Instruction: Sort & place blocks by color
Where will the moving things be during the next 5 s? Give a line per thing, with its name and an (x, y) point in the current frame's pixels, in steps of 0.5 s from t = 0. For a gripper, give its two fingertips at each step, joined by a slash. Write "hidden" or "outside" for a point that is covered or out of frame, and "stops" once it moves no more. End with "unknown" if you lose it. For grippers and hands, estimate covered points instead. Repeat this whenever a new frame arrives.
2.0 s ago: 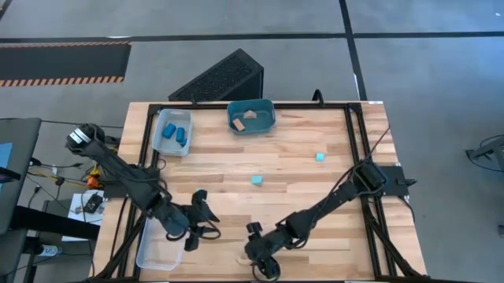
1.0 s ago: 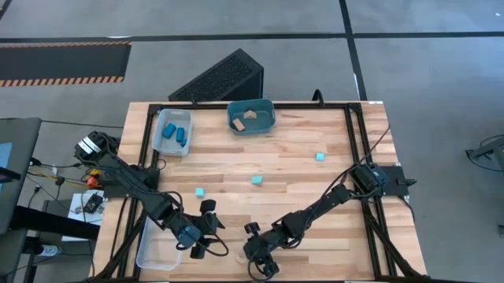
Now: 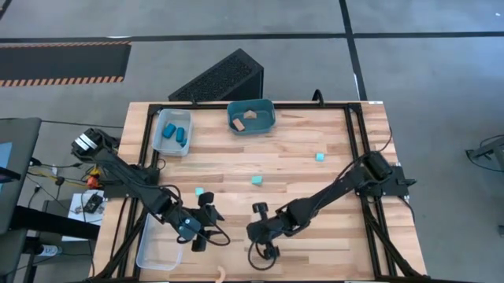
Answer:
robot's left gripper: (224, 220)/(223, 231) (222, 210)/(222, 221) (213, 223)/(212, 234) (210, 234)/(207, 246) (206, 236)/(203, 247) (206, 228)/(206, 239) stops
robot's right gripper: (252, 236)/(252, 235) (245, 239)/(245, 236) (235, 244)/(234, 240) (236, 252)/(236, 252) (221, 274)/(221, 274) (225, 277)/(225, 277) (218, 273)/(218, 273) (220, 275)/(220, 275) (220, 274)/(220, 274) stops

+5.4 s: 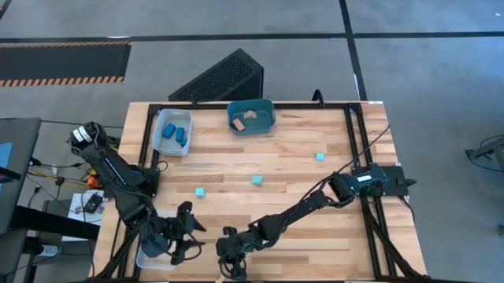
wooden arch block: (220, 275) (220, 275) (218, 275) (223, 254) hidden hidden hidden (230, 241) hidden hidden hidden
robot's left gripper: (207, 231)/(206, 243) (213, 280)/(212, 281) outside (226, 263)/(226, 263) (227, 223)/(227, 225) (205, 189)/(208, 199) (206, 202)/(209, 212) (206, 202)/(209, 212) (207, 192)/(211, 201) (209, 185)/(214, 193) (212, 158)/(219, 165)
robot's right gripper: (220, 265)/(220, 265) (222, 239)/(222, 239) (228, 233)/(228, 233) (229, 233)/(229, 233) (262, 193)/(265, 191) (235, 228)/(241, 220) (234, 242)/(232, 229) (233, 242)/(226, 231) (234, 248)/(225, 240) (234, 229)/(230, 226) (234, 186)/(232, 182)

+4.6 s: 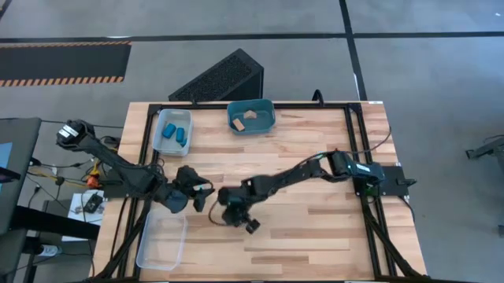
robot's left gripper: (210, 181)/(215, 189) (211, 154)/(219, 159) (211, 124)/(218, 130) (210, 120)/(216, 126) (211, 119)/(217, 124) (211, 119)/(217, 125) (215, 112)/(220, 119) (211, 113)/(216, 122) (211, 113)/(216, 122) (209, 116)/(214, 125) (208, 118)/(214, 126)
robot's right gripper: (235, 222)/(232, 219) (233, 173)/(231, 170) (245, 121)/(245, 118) (253, 122)/(256, 116) (258, 117)/(261, 112) (283, 125)/(286, 121) (303, 146)/(308, 140) (312, 156)/(323, 152) (316, 153)/(328, 153) (314, 157)/(325, 157) (309, 155)/(312, 155)

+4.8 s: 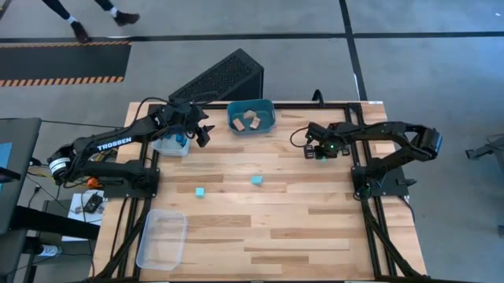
turquoise cube: (323, 158) (295, 148) (268, 138) (256, 137) (245, 137) stops
robot's left gripper: (209, 117)/(214, 126) (213, 122)/(218, 129) (232, 127)/(234, 138) (235, 124)/(237, 138) (237, 131)/(238, 151) (236, 133)/(238, 153) (236, 134)/(238, 153) (242, 128)/(246, 148) (246, 131)/(249, 146) (247, 128)/(250, 141) (246, 130)/(248, 138)
robot's right gripper: (317, 159)/(323, 158) (276, 137)/(279, 137) (263, 139)/(264, 138) (258, 132)/(258, 131) (240, 139)/(240, 139) (238, 139)/(238, 138) (238, 137)/(239, 136) stops

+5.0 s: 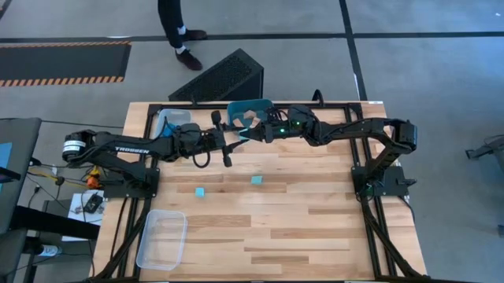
turquoise cube: (243, 134) (243, 132) (243, 133) (233, 144) (222, 156) (196, 205) (175, 233) (174, 239) stops
turquoise block: (257, 180) (257, 180) (257, 180) (257, 180) (257, 180) (257, 180) (257, 180) (257, 180) (255, 179) (251, 177) (241, 174)
robot's left gripper: (246, 130)/(248, 138) (246, 128)/(248, 137) (245, 128)/(248, 136) (243, 127)/(246, 135) (225, 142)/(227, 150) (198, 207)/(197, 214) (165, 233)/(165, 240) (161, 229)/(165, 240) (169, 227)/(173, 240) (191, 186)/(196, 198) (206, 174)/(212, 183)
robot's right gripper: (240, 134)/(240, 134) (240, 128)/(240, 127) (242, 125)/(244, 124) (249, 120)/(253, 118) (260, 131)/(267, 127) (256, 164)/(262, 156) (257, 195)/(261, 186) (259, 188)/(263, 176) (258, 185)/(261, 173) (256, 182)/(258, 174) (245, 178)/(245, 171)

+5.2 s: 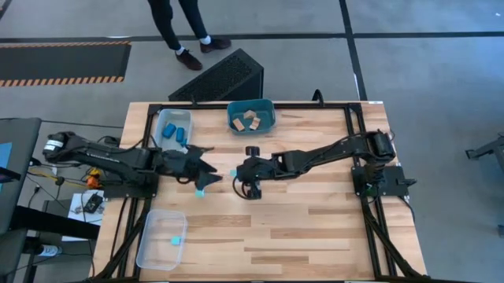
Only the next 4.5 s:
turquoise block: (235, 173) (229, 166) (224, 159) (225, 160) (224, 160) (211, 169) (195, 186) hidden hidden (157, 241)
robot's left gripper: (217, 171)/(222, 178) (223, 159)/(226, 163) (225, 158)/(227, 161) (227, 155)/(227, 157) (227, 157)/(226, 159) (211, 165)/(213, 167) (194, 182)/(195, 185) (172, 206)/(174, 210) (158, 220)/(161, 227) (152, 224)/(157, 233)
robot's right gripper: (239, 177)/(239, 170) (229, 170)/(229, 162) (223, 163)/(224, 155) (223, 162)/(223, 154) (222, 163)/(223, 152) (234, 153)/(237, 141) (233, 152)/(237, 143) (229, 163)/(234, 155) (220, 188)/(221, 178) (206, 200)/(205, 185)

